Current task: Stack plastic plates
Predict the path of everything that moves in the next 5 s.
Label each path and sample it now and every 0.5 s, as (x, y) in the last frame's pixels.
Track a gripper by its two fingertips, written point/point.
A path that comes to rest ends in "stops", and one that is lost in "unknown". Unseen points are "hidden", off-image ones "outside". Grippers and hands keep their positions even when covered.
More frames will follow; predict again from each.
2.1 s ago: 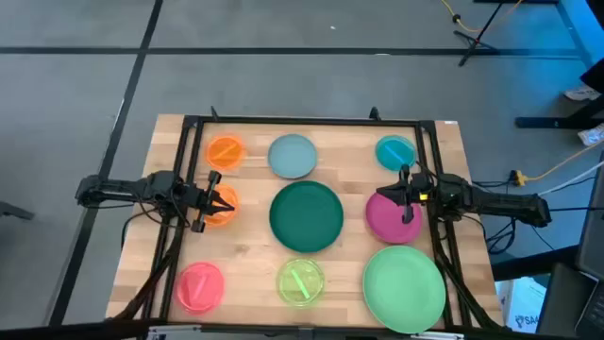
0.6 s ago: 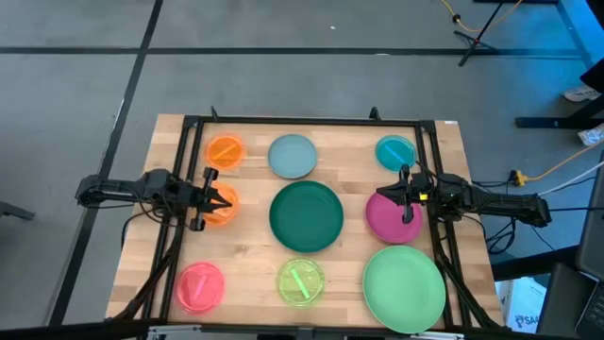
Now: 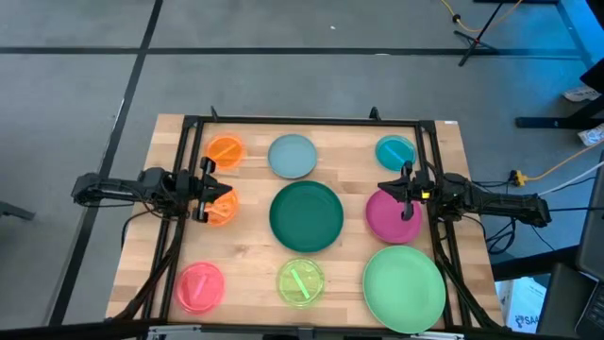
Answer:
robot's left gripper: (232, 188)/(232, 188) (246, 190)/(246, 190) (276, 197)/(276, 197) (307, 215)/(306, 215) (338, 219)/(338, 225) (362, 229)/(363, 240) (369, 248)/(372, 258) (369, 252)/(372, 261) (368, 258)/(371, 267) (364, 256)/(367, 265) (366, 261)/(368, 271)

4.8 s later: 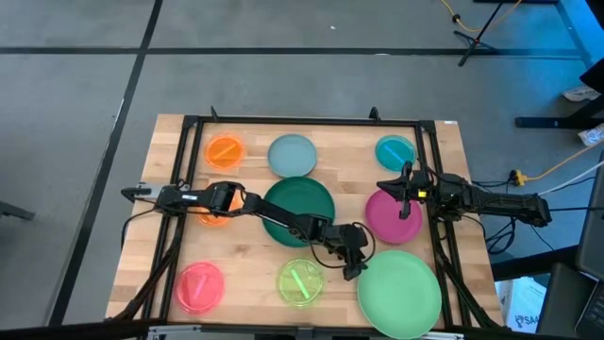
large light green plate: (399, 294) (394, 294) (382, 296) (366, 296) (356, 280) (343, 254) (331, 233) (318, 224) (305, 216) (297, 211) (297, 211)
robot's left gripper: (365, 259)/(367, 269) (364, 260)/(365, 268) (366, 255)/(366, 255) (367, 251)/(367, 251) (367, 242)/(367, 242) (360, 223)/(360, 223) (320, 181)/(320, 181) (289, 168)/(289, 168) (284, 171)/(285, 173) (283, 169)/(287, 177) (289, 171)/(292, 179)
robot's right gripper: (377, 184)/(377, 184) (377, 184)/(377, 184) (377, 184)/(377, 184) (378, 180)/(378, 180) (378, 179)/(378, 179) (378, 181)/(378, 181) (378, 181)/(378, 181) (379, 176)/(379, 176) (379, 177)/(379, 177) (378, 179)/(379, 178) (372, 196)/(372, 189)

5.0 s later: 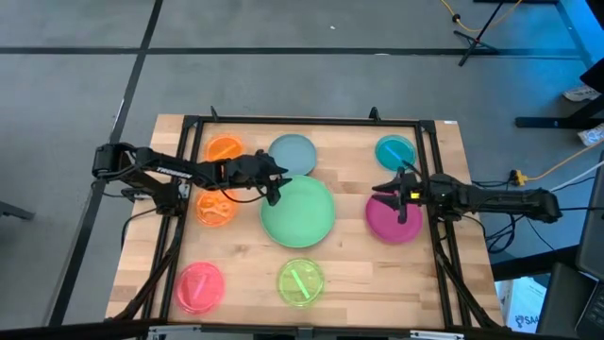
magenta plate: (394, 215) (394, 215) (394, 215) (383, 212) (364, 206) (346, 200) (331, 199) (318, 201) (305, 203) (300, 204) (300, 206)
robot's left gripper: (289, 171)/(292, 179) (290, 174)/(292, 181) (289, 174)/(292, 181) (289, 174)/(292, 181) (289, 174)/(292, 181) (289, 174)/(292, 181) (289, 173)/(292, 180) (286, 164)/(290, 172) (283, 157)/(287, 164) (267, 136)/(272, 141) (271, 147)/(275, 151)
robot's right gripper: (372, 196)/(372, 189) (364, 214)/(363, 210) (372, 242)/(371, 237) (377, 242)/(379, 233) (379, 238)/(379, 235) (360, 223)/(360, 223) (329, 228)/(329, 228) (314, 229)/(314, 228) (312, 233)/(311, 226) (312, 217)/(312, 205) (309, 198)/(311, 186)

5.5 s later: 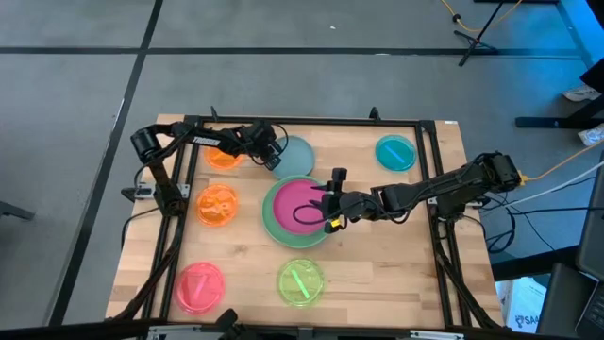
grey-blue plate: (291, 158) (287, 163) (291, 154) (295, 172) (297, 200) (299, 213) stops
robot's left gripper: (270, 149)/(273, 152) (274, 146)/(275, 146) (278, 133)/(278, 134) (282, 139)/(283, 140) (295, 174)/(295, 175) (300, 186)/(300, 187) (298, 180)/(298, 188) (291, 192)/(291, 200) (279, 195)/(279, 202) stops
robot's right gripper: (310, 199)/(312, 187) (310, 199)/(312, 187) (311, 198)/(313, 186) (322, 196)/(326, 185) (340, 214)/(343, 203) (343, 216)/(346, 205) (343, 216)/(346, 205) (351, 193)/(356, 183) (361, 173)/(368, 165) (374, 168)/(381, 162) (379, 164)/(386, 159)

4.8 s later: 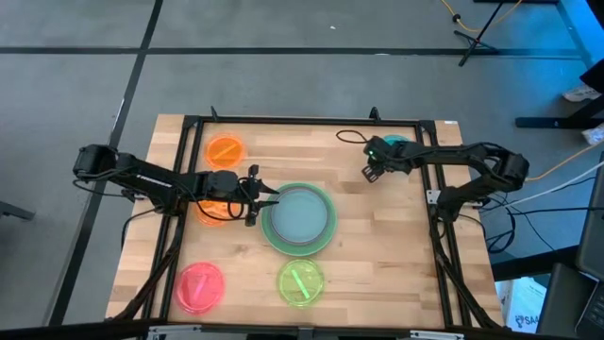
small translucent teal plate: (395, 153) (396, 152) (395, 150) (381, 154) (355, 167) (330, 180) (311, 193) (302, 205) (301, 210) stops
robot's left gripper: (280, 194)/(280, 202) (280, 193)/(280, 201) (280, 193)/(280, 201) (280, 193)/(280, 201) (280, 193)/(280, 201) (280, 193)/(280, 201) (280, 193)/(280, 201) (280, 192)/(280, 200) (280, 193)/(280, 201) (280, 207)/(279, 215) (277, 219)/(275, 227)
robot's right gripper: (375, 165)/(383, 159) (380, 162)/(384, 160) (382, 162)/(382, 161) (371, 160)/(371, 160) (350, 165)/(350, 165) (334, 184)/(334, 184) (314, 220)/(314, 220) (310, 222)/(310, 222) (311, 224)/(310, 216) (313, 235)/(312, 223) (313, 240)/(312, 227)

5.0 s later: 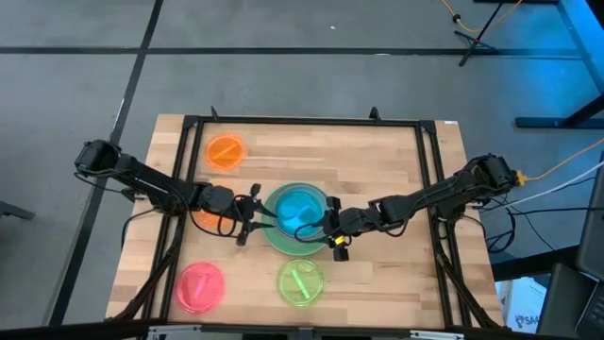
small translucent lime plate: (301, 282) (301, 282) (301, 282) (301, 282) (301, 282) (297, 270) (292, 253) (286, 236) (291, 223) (298, 216) (300, 214)
robot's left gripper: (278, 218)/(276, 226) (274, 228)/(272, 237) (272, 244)/(268, 252) (269, 257)/(265, 265) (269, 257)/(266, 265) (269, 256)/(266, 264) (268, 259)/(265, 267) (268, 260)/(264, 268) (269, 257)/(266, 265) (278, 235)/(276, 243) (270, 188)/(274, 201)
robot's right gripper: (313, 240)/(312, 227) (314, 246)/(313, 233) (323, 272)/(323, 259) (324, 287)/(325, 276) (318, 274)/(323, 266) (317, 273)/(319, 270) (317, 266)/(317, 266) (304, 226)/(304, 226) (306, 199)/(306, 199) (312, 201)/(314, 198) (325, 212)/(328, 201)

